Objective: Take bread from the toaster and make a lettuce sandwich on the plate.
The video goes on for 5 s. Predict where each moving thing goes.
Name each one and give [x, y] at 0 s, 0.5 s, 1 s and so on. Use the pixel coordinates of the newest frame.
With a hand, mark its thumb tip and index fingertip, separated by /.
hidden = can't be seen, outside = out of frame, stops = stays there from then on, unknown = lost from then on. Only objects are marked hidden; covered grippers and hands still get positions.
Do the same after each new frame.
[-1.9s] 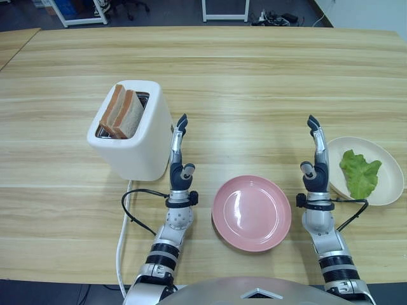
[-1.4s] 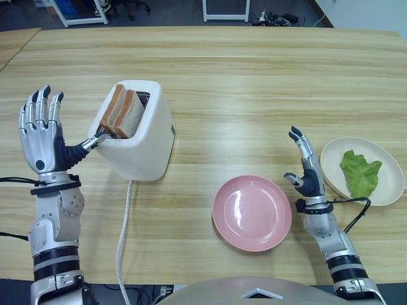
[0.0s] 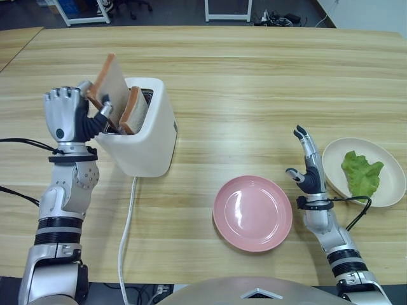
bread slice: [109, 91] [172, 133] [242, 199] [246, 215] [244, 213] stops
bread slice: [134, 112] [134, 112] [134, 112] [133, 112] [133, 112] [132, 112] [132, 112] [132, 112] [132, 112] [127, 103] [116, 80]
green lettuce leaf: [362, 175] [362, 175] [361, 175] [356, 168] [348, 157] [332, 155] [283, 184] [244, 208] [245, 211] stops
left robot hand: [106, 97]/[90, 83] [161, 124]/[145, 114] [232, 186]/[220, 174] [235, 200]/[225, 180] [227, 200]/[219, 166] [219, 197]/[214, 153] [216, 188]/[208, 144] [207, 178]/[195, 133] [166, 151]/[143, 110] [133, 122]/[107, 89] [113, 91]/[94, 68]
right robot hand: [286, 170]/[294, 131] [303, 161]/[316, 121] [340, 160]/[367, 126] [354, 162]/[379, 136] [348, 159]/[361, 141] [334, 163]/[336, 151] [287, 192]/[283, 178] [252, 216]/[242, 196] [263, 220]/[250, 187] [269, 222]/[254, 180] [267, 220]/[254, 178]

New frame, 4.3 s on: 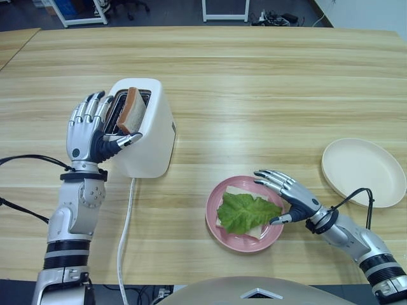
bread slice: [242, 212] [242, 212] [242, 212] [243, 218] [244, 225] [246, 231] [249, 235] [244, 218] [237, 201] [229, 191] [226, 186]
bread slice: [132, 112] [120, 89] [109, 66] [149, 109] [203, 169] [246, 216] [249, 219] [243, 204] [237, 189] [230, 178] [226, 174]
green lettuce leaf: [246, 212] [246, 212] [246, 212] [248, 219] [250, 227] [252, 234] [253, 238] [248, 221] [242, 204] [236, 193] [233, 189]
pink plate: [245, 213] [245, 213] [245, 213] [246, 219] [247, 225] [249, 231] [252, 233] [246, 216] [239, 200] [231, 188] [228, 182]
left robot hand: [141, 135]/[113, 97] [121, 103]/[99, 76] [101, 72]/[85, 56] [139, 106]/[129, 94] [192, 157]/[187, 145] [234, 198]/[235, 187] [238, 200]/[238, 189] [223, 179]/[221, 144] [206, 176]/[209, 123] [200, 217]/[215, 179] [213, 223]/[216, 215]
right robot hand: [270, 222]/[254, 181] [268, 221]/[254, 179] [266, 219]/[253, 176] [272, 220]/[256, 173] [280, 221]/[261, 169] [288, 231]/[261, 176] [296, 273]/[245, 226] [277, 253]/[237, 211] [264, 227]/[236, 185] [265, 206]/[249, 166] [252, 221]/[248, 212]

